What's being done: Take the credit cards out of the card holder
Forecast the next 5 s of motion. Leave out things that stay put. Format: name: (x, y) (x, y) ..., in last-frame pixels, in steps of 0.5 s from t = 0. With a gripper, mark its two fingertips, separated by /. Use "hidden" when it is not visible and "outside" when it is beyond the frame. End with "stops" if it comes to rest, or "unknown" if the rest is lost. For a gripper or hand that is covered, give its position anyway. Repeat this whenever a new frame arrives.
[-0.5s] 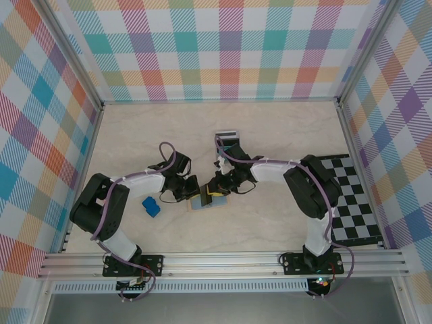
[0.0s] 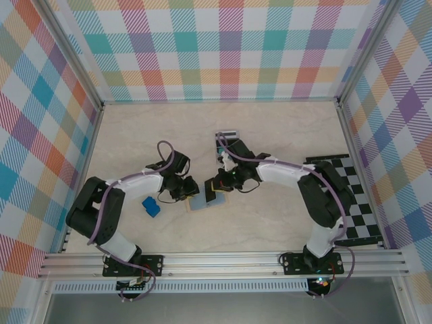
black credit card: (210, 190) (218, 164) (225, 138) (227, 131) (226, 135) (226, 138) (226, 140) stops
robot's left gripper: (193, 195)/(197, 193) (170, 185)/(185, 178) (157, 188)/(179, 179) (161, 187)/(182, 179) (161, 189)/(182, 181) (160, 191)/(182, 183) (160, 192)/(182, 184) (160, 192)/(182, 184) (161, 193)/(182, 184) (177, 198)/(186, 190) (185, 200)/(192, 195)
robot's right gripper: (213, 189)/(213, 189) (225, 164)/(225, 164) (232, 128)/(233, 128) (231, 137)/(231, 137) (230, 134)/(230, 134) (234, 136)/(234, 136) (235, 139)/(235, 138) (233, 139)/(233, 135) (231, 129)/(236, 124) (220, 175)/(226, 172) (216, 188)/(224, 188)

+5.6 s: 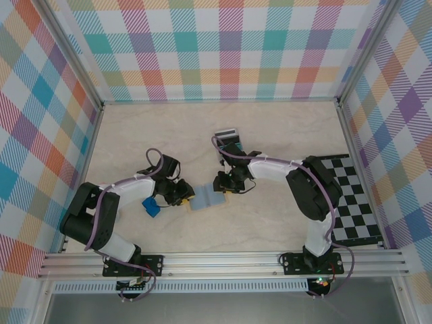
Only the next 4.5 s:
robot's left gripper: (190, 199)/(193, 197) (199, 193)/(199, 193) (206, 192)/(206, 192) (189, 186)/(198, 182) (142, 165)/(167, 157) (126, 178)/(150, 169) (120, 171)/(144, 162) (128, 162)/(151, 158) (135, 163)/(156, 159) (134, 161)/(157, 158)
robot's right gripper: (216, 191)/(223, 192) (217, 191)/(223, 192) (216, 191)/(221, 192) (215, 180)/(228, 181) (253, 147)/(280, 148) (283, 162)/(309, 164) (288, 165)/(313, 165) (287, 157)/(311, 156) (281, 159)/(303, 157) (284, 156)/(307, 155)

